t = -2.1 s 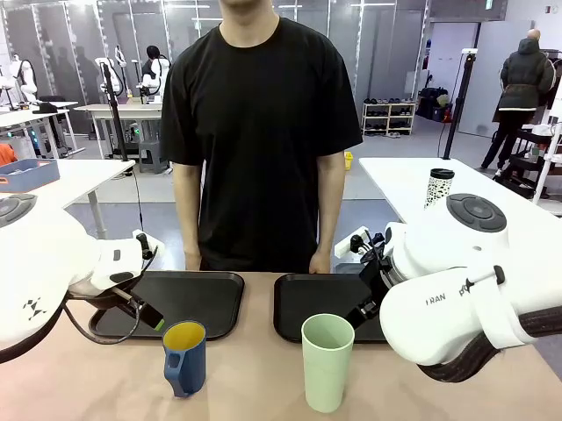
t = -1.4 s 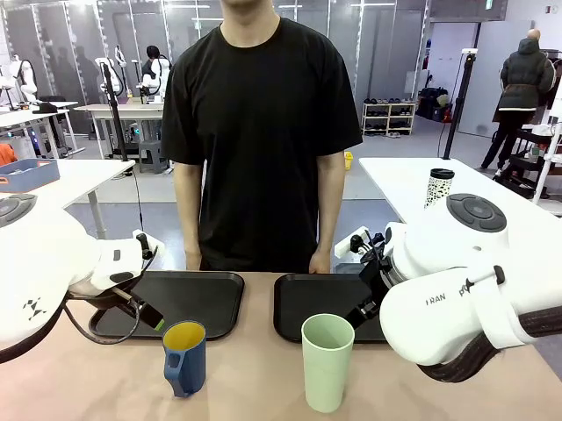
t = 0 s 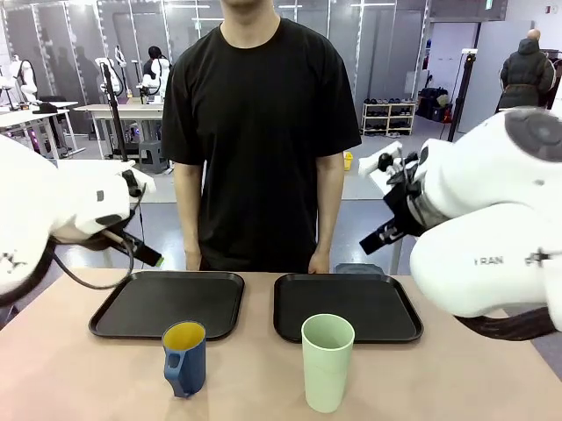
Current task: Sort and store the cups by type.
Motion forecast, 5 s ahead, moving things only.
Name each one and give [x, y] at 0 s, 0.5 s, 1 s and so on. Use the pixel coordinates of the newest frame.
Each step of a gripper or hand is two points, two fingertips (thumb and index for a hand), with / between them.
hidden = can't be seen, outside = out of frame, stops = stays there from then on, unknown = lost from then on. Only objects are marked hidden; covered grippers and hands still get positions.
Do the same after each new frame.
hand on the left: [198, 278]/[193, 291] [198, 278]/[192, 291] [197, 278]/[192, 291] [196, 279]/[191, 292] [196, 279]/[190, 292] [195, 280]/[190, 293] [195, 279]/[190, 292] [185, 277]/[180, 289] [179, 275]/[174, 288] [183, 277]/[178, 290] [191, 278]/[185, 291]
hand on the right: [310, 277]/[317, 289] [310, 277]/[317, 289] [309, 277]/[316, 289] [307, 277]/[314, 289] [307, 277]/[314, 289] [306, 277]/[313, 289] [313, 75]/[329, 69] [283, 206]/[306, 232] [272, 234]/[298, 265] [274, 238]/[299, 272] [278, 243]/[302, 278]
robot's left gripper: [160, 264]/[130, 245] [159, 232]/[126, 209] [161, 238]/[129, 215] [146, 268]/[116, 251] [131, 296]/[100, 283] stops
robot's right gripper: [403, 228]/[367, 248] [413, 205]/[370, 225] [409, 207]/[366, 228] [412, 244]/[374, 261] [427, 272]/[391, 282] [426, 270]/[390, 279] [426, 271]/[390, 280] [426, 271]/[390, 280] [426, 271]/[390, 280] [426, 271]/[390, 280] [420, 267]/[391, 286]

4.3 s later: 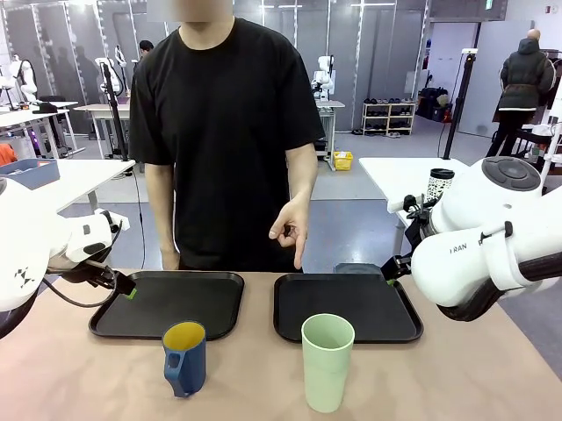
hand on the left: [178, 276]/[173, 289] [190, 278]/[184, 291] [192, 278]/[187, 292] [194, 279]/[189, 292] stops
hand on the right: [271, 236]/[298, 268] [278, 242]/[301, 278] [280, 243]/[303, 279] [282, 244]/[304, 280] [281, 244]/[303, 280] [280, 243]/[302, 280] [281, 243]/[303, 279] stops
robot's right gripper: [426, 271]/[390, 280] [423, 269]/[388, 282] [430, 255]/[411, 283] [425, 263]/[422, 296] [427, 267]/[428, 301] [427, 267]/[428, 301] [426, 297]/[438, 332] [415, 334]/[437, 371] [388, 332]/[405, 369] [377, 341]/[392, 377] [374, 350]/[388, 384]

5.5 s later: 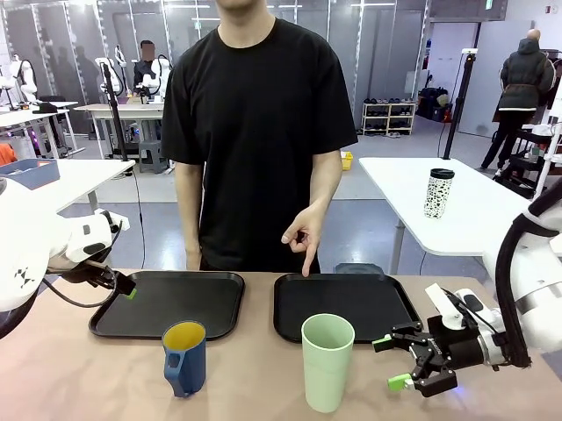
hand on the left: [198, 278]/[193, 291] [198, 278]/[193, 291] [198, 278]/[193, 291] [199, 278]/[193, 291] [199, 279]/[194, 292] [199, 279]/[194, 292] [199, 278]/[194, 291] [198, 278]/[193, 291] [198, 279]/[192, 292] [197, 279]/[191, 292] [184, 198]/[175, 200]
hand on the right: [284, 240]/[306, 276] [283, 241]/[305, 277] [282, 242]/[304, 278] [282, 243]/[304, 279] [282, 245]/[304, 280] [283, 245]/[304, 281] [284, 244]/[306, 280] [286, 245]/[303, 278] [321, 269]/[328, 275] [314, 273]/[322, 281] [312, 274]/[320, 282]
robot's right gripper: [374, 350]/[387, 384] [363, 350]/[376, 384] [345, 352]/[357, 387] [334, 346]/[346, 380] [323, 351]/[336, 385] [314, 353]/[326, 387] [308, 356]/[321, 389] [303, 358]/[310, 378] [305, 354]/[315, 383] stops

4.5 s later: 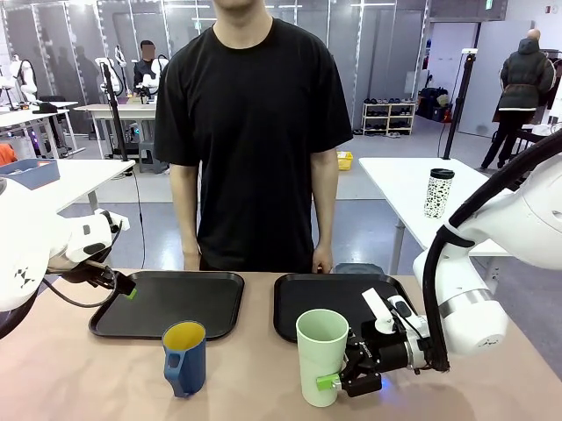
light green tumbler: [321, 356] [321, 356] [321, 356] [320, 347] [320, 332] [313, 329] [276, 304] [238, 278] [207, 259] [189, 259] [184, 270]
hand on the left: [197, 279]/[191, 292] [184, 198]/[175, 200] [172, 116]/[159, 108] [197, 233]/[175, 265] [195, 237]/[177, 268] [200, 239]/[181, 270] [203, 240]/[185, 271] [207, 240]/[188, 272] [209, 241]/[191, 272] stops
hand on the right: [314, 273]/[322, 281] [312, 274]/[320, 282] [310, 274]/[318, 284] [307, 269]/[313, 273] [305, 265]/[307, 270] [301, 268]/[305, 273] [307, 269]/[312, 277] [313, 271]/[318, 280] stops
robot's right gripper: [305, 355]/[315, 383] [305, 355]/[315, 383] [305, 355]/[315, 383] [303, 342]/[313, 372] [300, 330]/[312, 364] [301, 332]/[313, 365] [267, 311]/[274, 342] [223, 271]/[224, 298] [199, 256]/[195, 280] [183, 256]/[175, 276] [184, 269]/[173, 289]

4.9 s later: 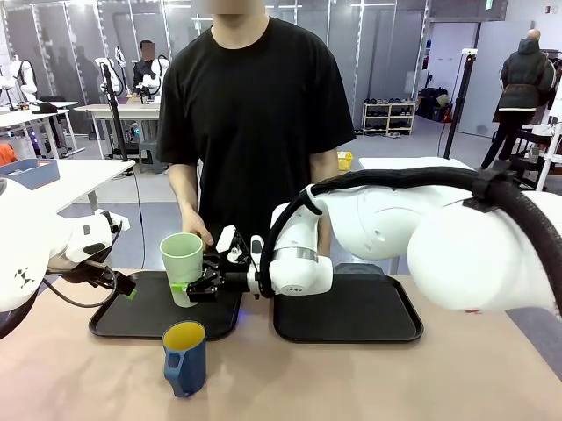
light green tumbler: [184, 268] [188, 275] [190, 279] stops
hand on the left: [212, 242]/[192, 274] [212, 242]/[194, 274] [214, 242]/[196, 274] [206, 257]/[194, 279] [199, 270]/[192, 285] [195, 275]/[190, 289] [194, 275]/[189, 289] [194, 275]/[189, 289] [194, 275]/[189, 289] [194, 238]/[187, 250] [188, 155]/[176, 156]
robot's right gripper: [182, 267]/[172, 287] [187, 274]/[176, 292] [190, 278]/[179, 296] [194, 276]/[181, 296] [199, 275]/[186, 294] [214, 278]/[202, 296] [228, 281]/[217, 299] [225, 280]/[214, 298] [225, 280]/[214, 298] [253, 277]/[241, 300] [313, 284]/[303, 316]

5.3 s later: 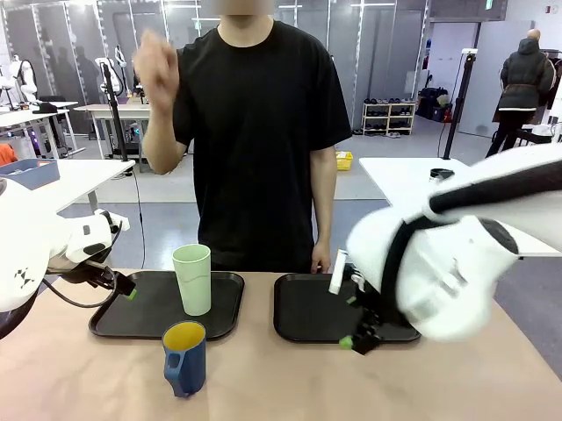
hand on the left: [168, 51]/[148, 31] [203, 215]/[178, 249] [211, 250]/[184, 294] [212, 254]/[185, 297] [212, 256]/[184, 299] stops
hand on the right: [313, 270]/[320, 276] [308, 262]/[310, 267] [306, 258]/[307, 264] [305, 268]/[309, 273] [314, 271]/[321, 277] [319, 272]/[326, 279] stops
robot's left gripper: [131, 295]/[101, 282] [131, 295]/[101, 282] [131, 295]/[101, 282] [131, 295]/[101, 282] [131, 295]/[101, 282] [93, 306]/[81, 279] [66, 315]/[74, 282] [66, 316]/[74, 282] [78, 330]/[96, 295] [95, 357]/[121, 320] [119, 359]/[141, 323]
robot's right gripper: [357, 312]/[349, 349] [407, 314]/[403, 349] [417, 313]/[419, 350] stops

